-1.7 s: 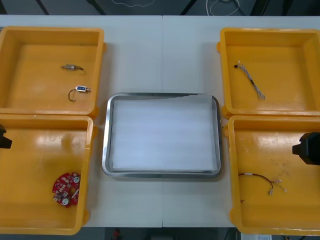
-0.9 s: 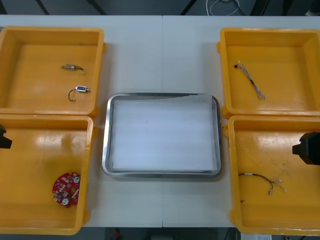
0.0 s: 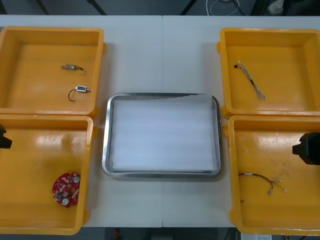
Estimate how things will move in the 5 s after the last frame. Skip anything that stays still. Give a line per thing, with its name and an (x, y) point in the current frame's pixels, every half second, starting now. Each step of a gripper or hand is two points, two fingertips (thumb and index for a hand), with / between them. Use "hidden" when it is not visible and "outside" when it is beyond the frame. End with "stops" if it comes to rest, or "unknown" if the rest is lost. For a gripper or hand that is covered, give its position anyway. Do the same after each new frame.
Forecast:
robot's left gripper: (10, 145)/outside (10, 145)/outside (10, 145)/outside (10, 145)/outside (10, 145)/outside (10, 145)/outside (11, 149)/outside (19, 151)/(0, 149) (29, 162)/(11, 159) (44, 181)/(27, 177) (50, 189)/(33, 183)
robot's right gripper: (293, 151)/(313, 153) (293, 151)/(313, 153) (293, 151)/(313, 153) (293, 151)/(313, 153) (293, 151)/(313, 153) (287, 153)/(307, 155) (265, 173)/(282, 168) (252, 179)/(264, 167) (253, 181)/(261, 167) (252, 185)/(259, 170) (252, 187)/(258, 173)

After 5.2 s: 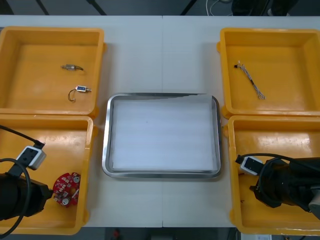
robot's left gripper: (52, 193)/(35, 187) (59, 199)/(42, 197) (46, 189)/(27, 188) (26, 166)/(4, 165) (22, 135)/(1, 137) (28, 120)/(9, 121) (22, 120)/(3, 121) (16, 123)/outside stops
robot's right gripper: (251, 188)/(257, 173) (251, 182)/(254, 175) (252, 179)/(252, 179) (262, 174)/(262, 174) (257, 171)/(257, 171) (249, 180)/(256, 167) (255, 181)/(261, 167) (284, 160)/(295, 148) (295, 142)/(312, 139) (302, 133)/outside (314, 128)/outside

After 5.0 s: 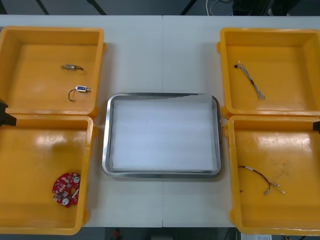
round red circuit board: (69, 190) (69, 190) (69, 190) (58, 192) (55, 193) stops
human hand: outside outside (15, 170)/(38, 175) (28, 177)/(54, 178) outside outside outside outside outside outside outside
robot's right gripper: (314, 128)/outside (299, 139)/(319, 142) (288, 144)/(308, 146) (285, 145)/(303, 146) (292, 144)/(312, 145) (295, 143)/(315, 145) stops

